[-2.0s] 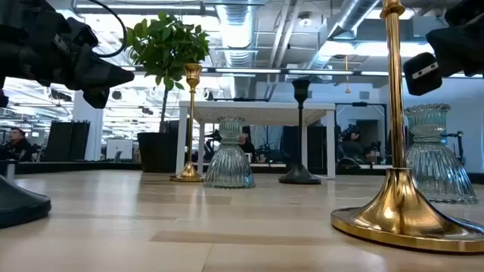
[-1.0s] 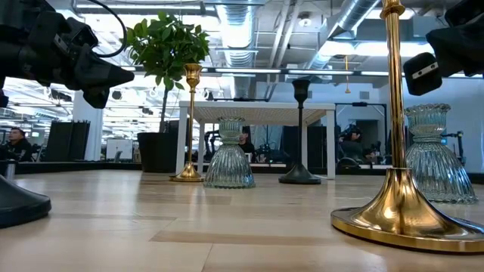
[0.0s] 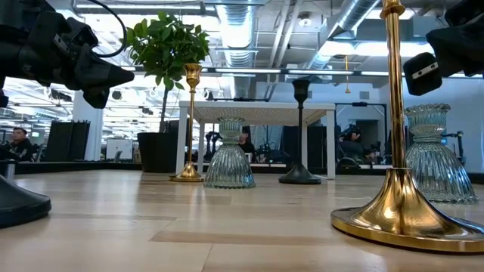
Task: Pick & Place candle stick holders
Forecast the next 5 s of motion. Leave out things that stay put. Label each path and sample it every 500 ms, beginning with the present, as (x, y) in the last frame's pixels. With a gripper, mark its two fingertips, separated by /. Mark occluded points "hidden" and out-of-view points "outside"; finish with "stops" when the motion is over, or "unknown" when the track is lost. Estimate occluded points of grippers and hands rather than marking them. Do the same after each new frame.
left gripper: (134, 76)/(132, 76) (134, 76)/(132, 76) (134, 70)/(133, 71) (135, 66)/(133, 66) (135, 58)/(134, 59) (140, 68)/(138, 69) (157, 98)/(156, 98) (169, 115)/(167, 115) (167, 114)/(166, 114) (172, 128)/(171, 128) (181, 136)/(180, 136)
right gripper: (427, 36)/(428, 37) (417, 41)/(419, 42) (407, 45)/(409, 45) (396, 49)/(397, 50) (391, 47)/(392, 48) (388, 39)/(389, 39) (385, 47)/(386, 47) (383, 50)/(385, 51) (383, 50)/(385, 51) stops

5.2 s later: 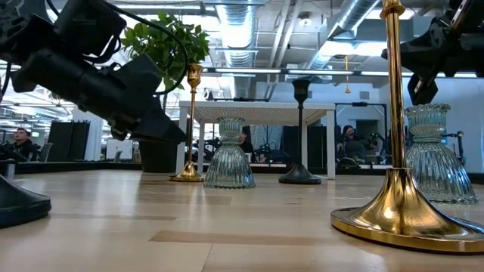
small gold candlestick holder: (191, 124) (190, 123) (192, 124) (195, 124) (197, 125) stops
left gripper: (186, 138)/(185, 138) (190, 140)/(189, 139) (195, 149)/(192, 148) (199, 154)/(193, 152) (203, 147)/(188, 144) (201, 149)/(194, 147) (191, 136)/(177, 136) (199, 140)/(180, 138) (206, 142)/(187, 140) (210, 137)/(191, 136) (213, 135)/(194, 134)

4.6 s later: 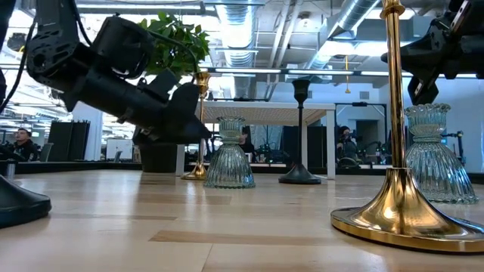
small gold candlestick holder: (200, 127) (200, 127) (204, 126) (201, 82) (216, 45) (234, 14) (237, 0) (236, 0) (236, 0) (239, 0) (248, 1)
left gripper: (211, 135)/(191, 134) (214, 135)/(194, 134) (216, 136)/(210, 136) (211, 91)/(207, 91) (227, 51)/(223, 53) (245, 17)/(241, 19) (248, 0)/(243, 0) (247, 0)/(242, 0) (247, 0)/(242, 0) (248, 0)/(236, 0) outside
right gripper: (381, 57)/(383, 58) (381, 57)/(383, 58) (381, 57)/(383, 58) (382, 46)/(383, 47) outside outside outside outside outside outside outside

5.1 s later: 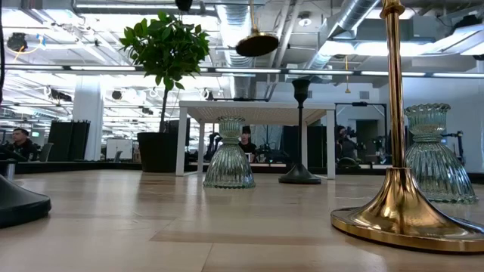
small gold candlestick holder: (253, 2) (277, 15) (290, 34) (288, 59) (289, 73) (292, 79) (290, 80) (285, 81) stops
right gripper: outside outside (286, 23)/(290, 24) (282, 43)/(286, 44) (283, 59)/(287, 61) (287, 66)/(290, 67) (285, 67)/(289, 69) (280, 70)/(285, 72) (280, 71)/(291, 73) (293, 56)/(304, 60) (316, 20)/(321, 29)

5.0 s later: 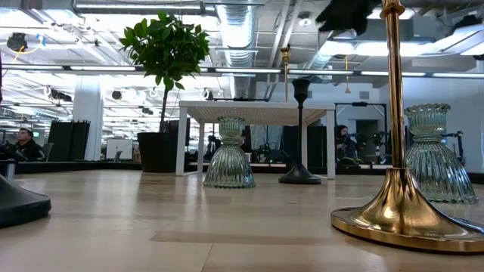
black candlestick holder: (300, 132) (300, 132) (300, 132) (300, 132) (300, 132) (300, 132) (300, 132) (298, 127) (291, 100) (270, 50) (248, 60)
right gripper: (315, 20)/(319, 29) (336, 17)/(342, 22) (345, 43)/(351, 45) (337, 82)/(343, 85) (329, 121)/(335, 125) (310, 124)/(316, 132) (296, 124)/(302, 132) (290, 117)/(296, 121) (285, 90)/(289, 92) (265, 41)/(269, 43) (243, 53)/(247, 55)

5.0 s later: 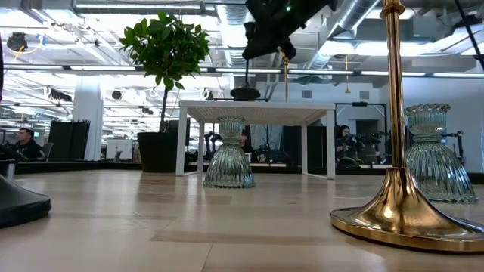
black candlestick holder: (247, 62) (254, 66) (259, 71) (259, 72) (259, 73) (260, 74) (260, 74) (260, 74) (258, 74) stops
right gripper: (243, 55)/(247, 57) (251, 59)/(254, 60) (254, 67)/(258, 69) (255, 69)/(258, 71) (254, 69)/(260, 71) (257, 72)/(262, 75) (266, 75)/(271, 77) (267, 74)/(270, 76) (260, 86)/(264, 88) (253, 99)/(257, 100) (251, 99)/(254, 101)

